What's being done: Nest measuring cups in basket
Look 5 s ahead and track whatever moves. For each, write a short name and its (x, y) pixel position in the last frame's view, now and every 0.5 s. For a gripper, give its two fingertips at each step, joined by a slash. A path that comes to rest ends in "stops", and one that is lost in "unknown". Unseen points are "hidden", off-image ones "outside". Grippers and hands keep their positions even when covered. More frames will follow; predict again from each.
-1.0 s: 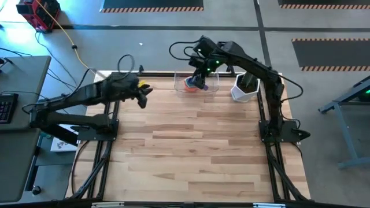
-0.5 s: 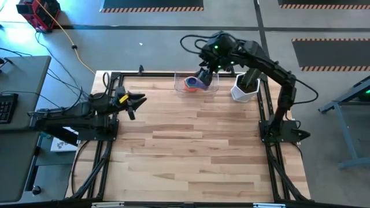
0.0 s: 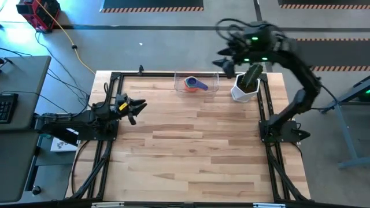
robot's right gripper: (211, 63)/(215, 55) (262, 59)/(268, 51) (248, 84)/(251, 77) (229, 107)/(229, 100) (226, 116)/(228, 111) (228, 115)/(230, 109) (231, 109)/(233, 103) stops

